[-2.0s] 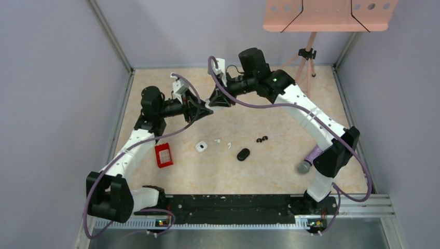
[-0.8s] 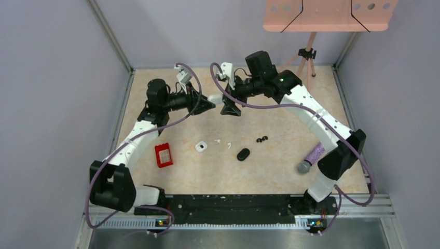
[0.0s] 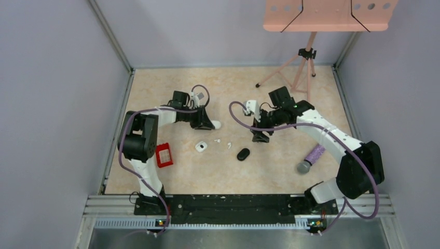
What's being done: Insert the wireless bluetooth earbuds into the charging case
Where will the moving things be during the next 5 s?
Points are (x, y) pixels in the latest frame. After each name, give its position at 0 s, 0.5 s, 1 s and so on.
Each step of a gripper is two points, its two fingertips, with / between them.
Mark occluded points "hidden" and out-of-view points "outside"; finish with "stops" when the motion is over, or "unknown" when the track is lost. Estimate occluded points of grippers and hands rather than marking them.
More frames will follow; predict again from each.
black charging case: (243, 154) (243, 154) (243, 154) (242, 149) (236, 131) (229, 117) (226, 111) (224, 109) (223, 110) (222, 113) (224, 116)
robot's left gripper: (212, 129)/(215, 128) (205, 127)/(211, 125) (188, 114)/(196, 114) (184, 110)/(193, 112) (198, 113)/(201, 128) (213, 115)/(212, 128) (216, 112)/(216, 124) (218, 105)/(217, 115) (219, 104)/(218, 117) (221, 108)/(220, 116) (223, 113)/(221, 118)
robot's right gripper: (253, 140)/(254, 126) (250, 154)/(246, 141) (250, 157)/(243, 146) (246, 154)/(244, 151) (241, 132)/(240, 128) (234, 118)/(233, 113) (233, 117)/(233, 113) (230, 113)/(229, 109) (229, 115)/(228, 110) (227, 114)/(227, 114) (227, 114)/(227, 114)

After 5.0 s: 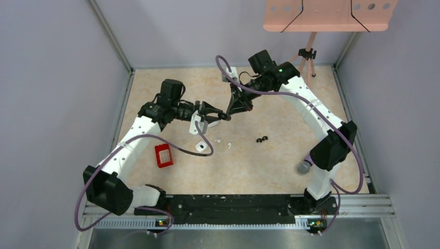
black charging case: (224, 116) (224, 119) (225, 111) (225, 106) (223, 106) (223, 108) (222, 109) (222, 109) (221, 109) (223, 109) (226, 108)
robot's left gripper: (223, 113)/(221, 118) (222, 116)/(221, 121) (221, 105)/(222, 111) (221, 102)/(222, 107) (220, 104)/(222, 113) (221, 107)/(223, 116) (222, 107)/(223, 115) stops
robot's right gripper: (227, 114)/(227, 114) (230, 110)/(229, 101) (230, 119)/(231, 102) (226, 112)/(227, 107) (227, 112)/(227, 106) (225, 114)/(225, 109) (226, 115)/(226, 109) (226, 113)/(226, 107) (225, 114)/(225, 108) (225, 114)/(226, 108) (234, 98)/(237, 85)

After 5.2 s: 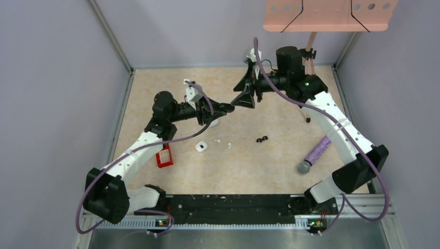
robot's right gripper: (231, 103)/(233, 90) (227, 109)/(228, 100) (228, 109)/(228, 105) (231, 108)/(232, 103) (231, 112)/(231, 107) (232, 110)/(232, 105) (232, 110)/(232, 105) (231, 105)/(232, 101) (232, 96)/(234, 91) (234, 91)/(236, 84) (230, 101)/(231, 91)

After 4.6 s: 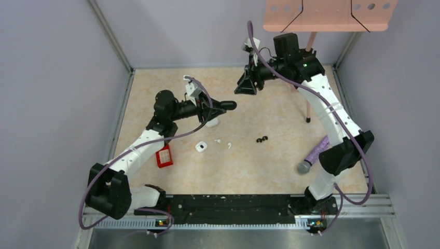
black charging case: (229, 105) (229, 105) (228, 105) (228, 105) (228, 104) (228, 104) (228, 104) (226, 101) (217, 97) (211, 96) (207, 96)
robot's left gripper: (225, 106)/(226, 110) (225, 105)/(226, 109) (225, 106)/(226, 110) (224, 105)/(226, 109) (224, 105)/(226, 109) (224, 105)/(226, 109) (225, 106)/(227, 110) (223, 104)/(225, 107) (214, 100)/(216, 103) (206, 99)/(209, 102) (204, 100)/(206, 102)
robot's right gripper: (234, 92)/(237, 84) (229, 102)/(231, 92) (228, 105)/(229, 96) (227, 105)/(229, 97) (227, 104)/(229, 96) (228, 102)/(230, 94) (229, 97)/(231, 89) (231, 91)/(234, 82) (260, 130)/(261, 126) (257, 135)/(258, 132) (257, 135)/(258, 131)

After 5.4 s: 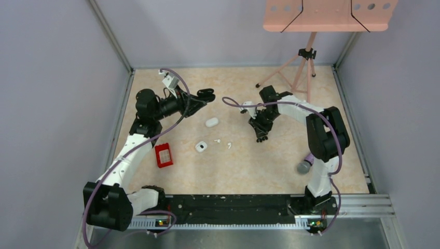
black charging case: (206, 95) (206, 95) (206, 95) (208, 96) (216, 101) (221, 105) (222, 105) (222, 105) (222, 105) (221, 104) (216, 100)
black earbud: (259, 140) (259, 140) (260, 141) (257, 127) (235, 102) (221, 98) hidden hidden hidden (223, 104) (219, 101)
robot's left gripper: (203, 99)/(206, 102) (203, 99)/(206, 102) (203, 100)/(206, 102) (204, 99)/(206, 102) (215, 105)/(217, 109) (218, 107)/(219, 111) (219, 108)/(220, 112) (219, 107)/(220, 112) (219, 107)/(220, 111) (219, 107)/(220, 111) (213, 103)/(215, 107)
robot's right gripper: (258, 137)/(259, 133) (259, 139)/(260, 136) (260, 140)/(260, 139) (260, 135)/(260, 135) (236, 92)/(236, 92) (218, 100)/(218, 99) (218, 101)/(218, 100) (218, 102)/(218, 101) (217, 104)/(217, 103) (221, 98)/(221, 94) (258, 126)/(260, 123)

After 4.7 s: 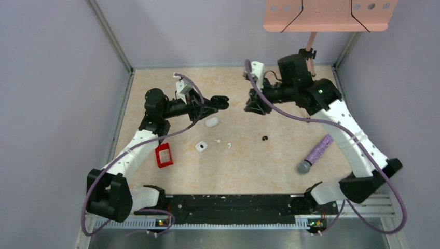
black charging case: (220, 102) (214, 100) (210, 100) (208, 100) (207, 100) (206, 100) stops
black earbud: (223, 104) (217, 101) (214, 101) (211, 102) (210, 102) (209, 101) stops
black earbud: (265, 138) (265, 138) (265, 138) hidden hidden hidden hidden (270, 151) stops
robot's left gripper: (216, 105)/(218, 109) (211, 103)/(213, 107) (207, 105)/(209, 108) (205, 104)/(207, 107) (204, 103)/(206, 107) stops
robot's right gripper: (245, 109)/(247, 104) (260, 133)/(263, 131) (261, 141)/(268, 137) (264, 138)/(268, 137) (261, 152)/(263, 148) (272, 154)/(269, 149) (269, 152)/(268, 142) (264, 151)/(268, 146) (265, 149)/(268, 145) (267, 150)/(269, 147) (270, 149)/(272, 146)

